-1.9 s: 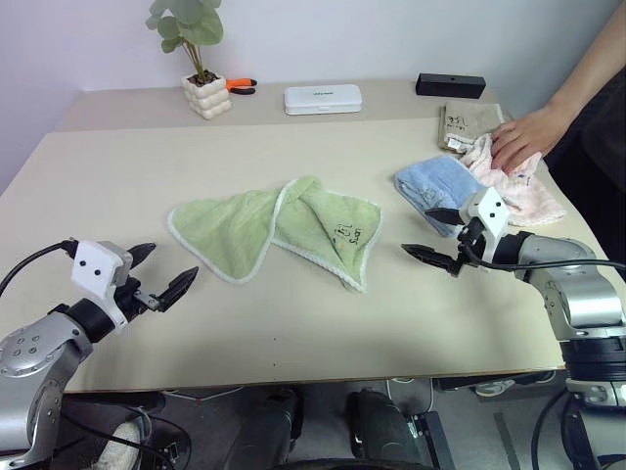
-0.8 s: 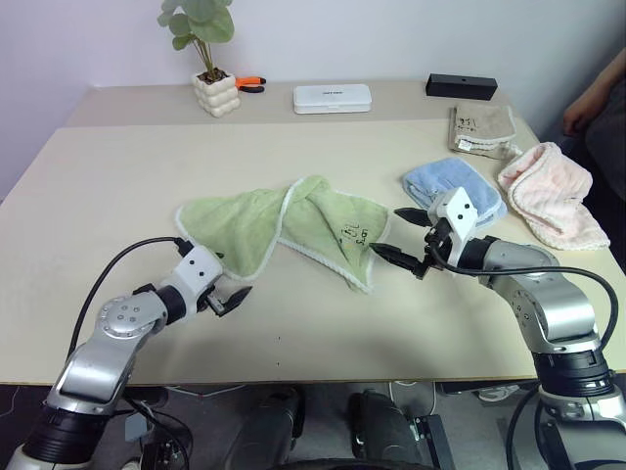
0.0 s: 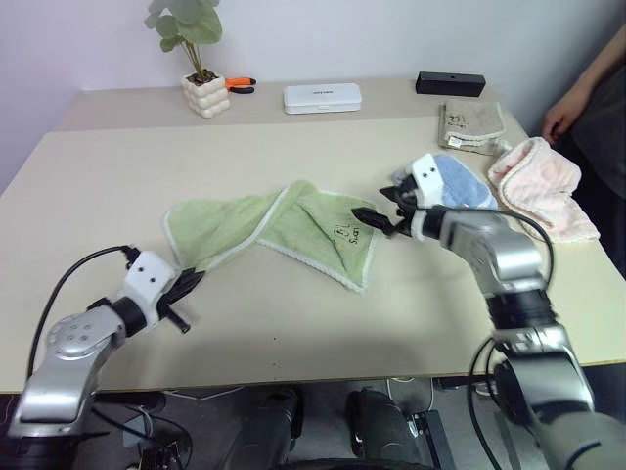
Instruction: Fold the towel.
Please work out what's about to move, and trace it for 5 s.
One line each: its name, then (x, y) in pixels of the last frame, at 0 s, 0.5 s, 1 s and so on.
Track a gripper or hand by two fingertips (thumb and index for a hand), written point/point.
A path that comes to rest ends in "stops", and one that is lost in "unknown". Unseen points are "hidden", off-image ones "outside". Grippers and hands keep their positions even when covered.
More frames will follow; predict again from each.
green towel: (275, 229) (260, 174) (245, 119) (231, 100) (259, 235) (261, 253) (260, 251) (265, 251) (266, 251) (265, 249) (288, 247)
pink towel: (541, 190) (536, 188) (532, 186) (524, 183) (531, 186) (531, 185) (528, 184) (533, 187) (535, 188) (535, 188) (529, 184)
left gripper: (196, 267)/(205, 271) (140, 178)/(150, 181) (84, 89)/(95, 90) (62, 69)/(72, 70) (119, 273)/(125, 275) (122, 261)/(128, 262) (120, 247)/(138, 253) (142, 230)/(172, 244) (253, 253)/(277, 279) (274, 264)/(296, 291) (272, 265)/(293, 292)
right gripper: (351, 210)/(379, 190) (374, 143)/(393, 129) (397, 77)/(407, 68) (405, 55)/(409, 48) (401, 223)/(405, 216) (385, 217)/(389, 211) (377, 208)/(380, 200) (396, 225)/(419, 208) (378, 250)/(386, 252) (378, 242)/(381, 247) (397, 221)/(400, 226)
human hand: (556, 135)/(549, 143) (556, 120)/(548, 127) (556, 105)/(548, 111) (544, 102)/(536, 106) (547, 126)/(541, 134) (546, 129)/(542, 138) (542, 128)/(539, 137) (549, 131)/(544, 140) (549, 132)/(544, 141) (549, 132)/(544, 141) (542, 128)/(537, 137)

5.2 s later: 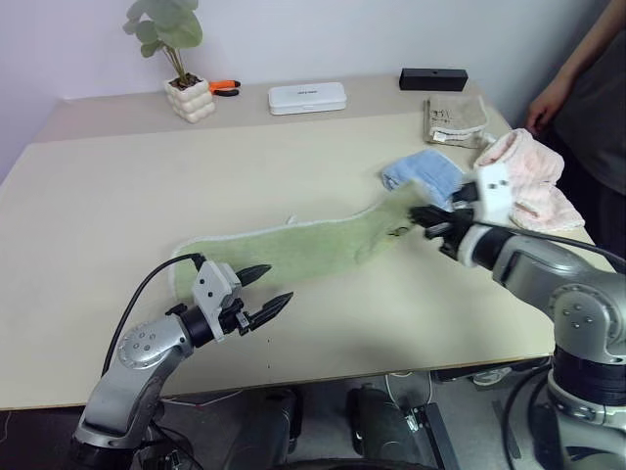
green towel: (303, 246) (268, 253) (268, 253) (268, 253) (267, 252) (266, 252) (245, 249) (233, 249) (247, 253) (247, 253) (248, 258)
left gripper: (272, 265)/(293, 292) (265, 274)/(289, 299) (258, 272)/(283, 294) (245, 271)/(270, 288) (220, 272)/(237, 285) (194, 274)/(203, 282) (173, 247)/(178, 252) (202, 234)/(207, 236) (243, 258)/(251, 262) (208, 246)/(224, 251) (207, 255)/(218, 262)
right gripper: (408, 212)/(411, 217) (316, 258)/(320, 258) (310, 253)/(314, 251) (301, 250)/(308, 243) (291, 256)/(301, 232) (282, 262)/(295, 221) (284, 263)/(300, 216) (294, 256)/(312, 212) (289, 250)/(304, 216) (266, 243)/(272, 234) (279, 265)/(285, 253)
human hand: (537, 125)/(532, 134) (545, 130)/(541, 139) (542, 129)/(538, 138) (540, 129)/(536, 138) (540, 130)/(537, 140) (540, 132)/(538, 142) (542, 134)/(540, 144) (546, 136)/(542, 145) (543, 135)/(538, 142) (542, 135)/(536, 140) (539, 132)/(532, 138)

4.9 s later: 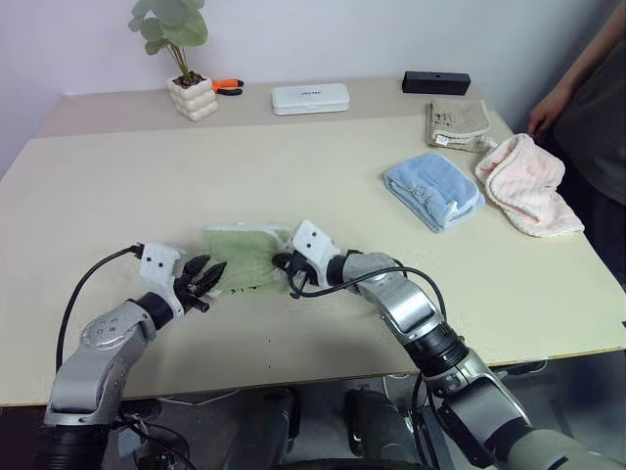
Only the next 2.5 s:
green towel: (247, 258) (249, 256) (257, 257) (76, 204) (24, 282) (24, 290)
left gripper: (210, 256)/(227, 261) (195, 254)/(182, 266) (241, 262)/(237, 269) (61, 212)/(65, 218) (2, 304)/(8, 311) (6, 230)/(72, 219)
right gripper: (272, 260)/(277, 257) (307, 283)/(318, 238) (302, 290)/(314, 242) (304, 285)/(316, 238) (303, 283)/(314, 235) (322, 250)/(339, 209)
human hand: (538, 131)/(531, 137) (543, 135)/(536, 140) (541, 135)/(535, 140) (537, 133)/(529, 138) (543, 141)/(535, 146) (548, 142)/(540, 146)

